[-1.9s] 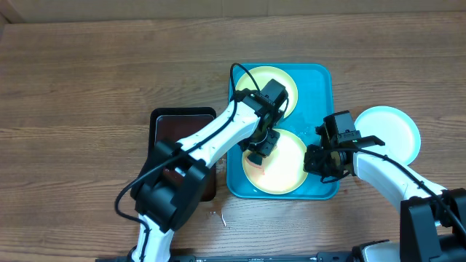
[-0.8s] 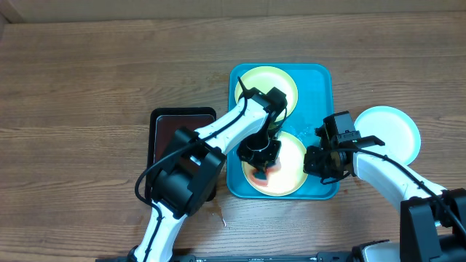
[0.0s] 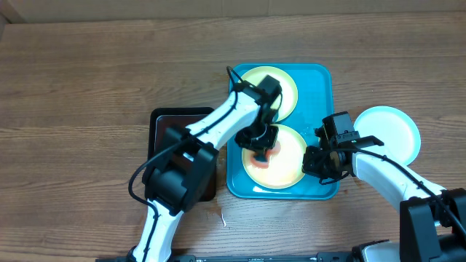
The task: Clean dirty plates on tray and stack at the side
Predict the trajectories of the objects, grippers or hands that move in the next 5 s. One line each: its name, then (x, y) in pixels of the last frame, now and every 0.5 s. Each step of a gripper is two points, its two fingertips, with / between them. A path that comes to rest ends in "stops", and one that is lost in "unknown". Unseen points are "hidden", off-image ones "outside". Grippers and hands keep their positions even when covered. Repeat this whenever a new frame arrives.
green and orange sponge: (264, 153) (268, 156) (258, 164) (256, 153) (276, 153) (256, 145) (235, 137) (213, 137) (182, 159) stops
yellow plate: (275, 156) (274, 159) (274, 161) (275, 157) (275, 159) (274, 160) (274, 160) (274, 160) (274, 160) (273, 155) (238, 133)
robot's left gripper: (265, 152)/(265, 152) (290, 163)/(290, 163) (256, 160)/(256, 160) (255, 148)/(256, 148) (281, 154)/(281, 154) (264, 165)/(264, 165) (249, 154)/(249, 154) (195, 121)/(195, 121) (175, 159)/(176, 159) (158, 145)/(190, 138) (116, 93)/(156, 77)
robot's right gripper: (307, 170)/(307, 170) (307, 170)/(307, 170) (307, 170)/(307, 170) (307, 171)/(307, 171) (307, 170)/(307, 170) (307, 170)/(307, 170) (307, 170)/(307, 170) (307, 170)/(307, 170) (307, 171)/(307, 171) (313, 158)/(313, 158) (277, 125)/(277, 125)

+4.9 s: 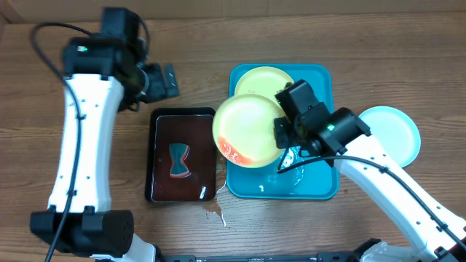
yellow plate: (249, 130) (209, 139) (184, 139) (178, 139) (179, 140) (181, 136) (184, 132) (185, 131) (205, 118) (295, 99) (383, 115)
robot's left gripper: (132, 101)/(171, 88) (103, 95)/(143, 76) (103, 99)/(144, 80) stops
robot's right gripper: (288, 129)/(288, 129) (246, 137)/(246, 137) (225, 134)/(225, 134) (221, 134)/(221, 134) (218, 136)/(218, 136) (219, 134)/(219, 134) (223, 130)/(223, 130) (224, 130)/(224, 129) (234, 125)/(234, 125) (343, 100)/(343, 100) (406, 144)/(406, 144)

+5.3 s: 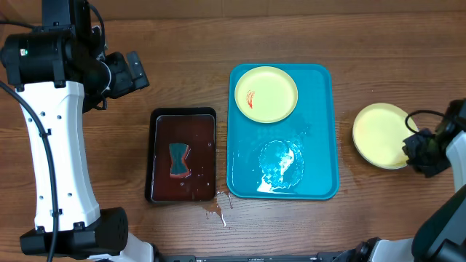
green and orange sponge: (179, 160) (179, 160) (179, 160) (179, 160) (179, 160) (179, 160) (179, 160) (179, 160) (180, 161) (179, 153) (177, 142)
yellow plate: (266, 94) (266, 94) (266, 94) (265, 94) (276, 101) (277, 125) (274, 145) stops
robot's left gripper: (103, 99)/(144, 80) (103, 99)/(144, 80) (103, 99)/(144, 80) (103, 99)/(144, 80) (103, 99)/(144, 80) (103, 99)/(144, 80) (122, 97)/(159, 80) (167, 140)/(189, 135) (179, 162)/(182, 161) (177, 153)/(177, 153) (176, 128)/(176, 128)
robot's right gripper: (407, 156)/(412, 164) (373, 111)/(387, 122) (292, 91)/(316, 91) (293, 99)/(298, 99) (308, 107)/(308, 107) (315, 138)/(315, 138) (304, 151)/(315, 154) (310, 142)/(323, 145) (312, 147)/(325, 150) (317, 148)/(328, 150) (325, 146)/(336, 150)

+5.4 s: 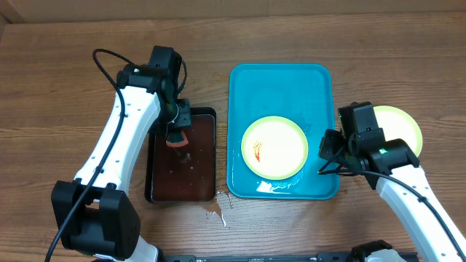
green and orange sponge: (176, 133) (182, 127) (189, 121) (218, 126) (265, 143) (255, 144) (265, 143) (259, 147) (270, 154) (280, 161) (265, 156)
robot's left gripper: (176, 129)/(176, 129) (172, 120)/(172, 120) (172, 121)/(173, 121) (239, 99)/(239, 99) (267, 142)/(267, 142) (244, 140)/(244, 140) (277, 142)/(277, 142) (257, 143)/(257, 143) (266, 138)/(266, 138) (287, 163)/(287, 163) (251, 156)/(251, 156)
robot's right gripper: (325, 146)/(336, 149) (312, 143)/(322, 146) (307, 148)/(307, 148) (306, 149)/(306, 149) (306, 150)/(307, 150) stops

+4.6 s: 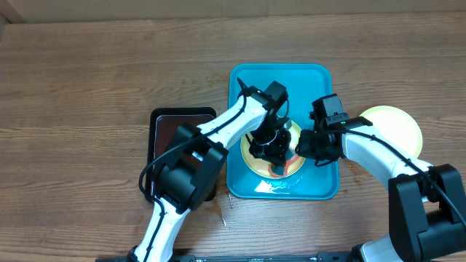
green and orange sponge: (282, 162) (260, 154) (238, 138) (209, 135) (186, 154) (186, 157) (186, 157) hidden hidden hidden hidden
yellow plate: (273, 147) (273, 146) (272, 146) (272, 146) (274, 149) (279, 147) (216, 119) (206, 123) (196, 127) (186, 130) (186, 130)
robot's left gripper: (282, 165)/(282, 165) (245, 154)/(245, 154) (254, 137)/(254, 137) (188, 117)/(188, 117) (181, 158)/(184, 157) (152, 138)/(187, 126) (83, 110)/(119, 83) (85, 118)/(122, 90) stops
robot's right gripper: (306, 152)/(306, 152) (306, 153)/(306, 153) (305, 154)/(305, 154) (305, 154)/(305, 154) (306, 154)/(306, 154) (313, 147)/(313, 147) (256, 115)/(256, 115) (229, 122)/(229, 122) (222, 128)/(222, 128) (220, 132)/(220, 132) (221, 132)/(221, 132)

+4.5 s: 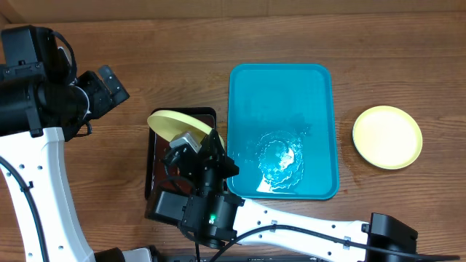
yellow plate: (186, 130) (186, 130) (190, 127) (208, 114) (226, 100) (278, 100) (378, 120) (391, 132) (387, 136) stops
robot's right gripper: (220, 132)/(220, 132) (221, 132)/(221, 132) (221, 131)/(221, 131) (222, 131)/(222, 131) (232, 120)/(232, 120) (341, 87)/(341, 87) (423, 147)/(423, 147) (403, 142)/(413, 159) (326, 125)/(359, 124) (326, 126)/(364, 119) (362, 137)/(408, 136)

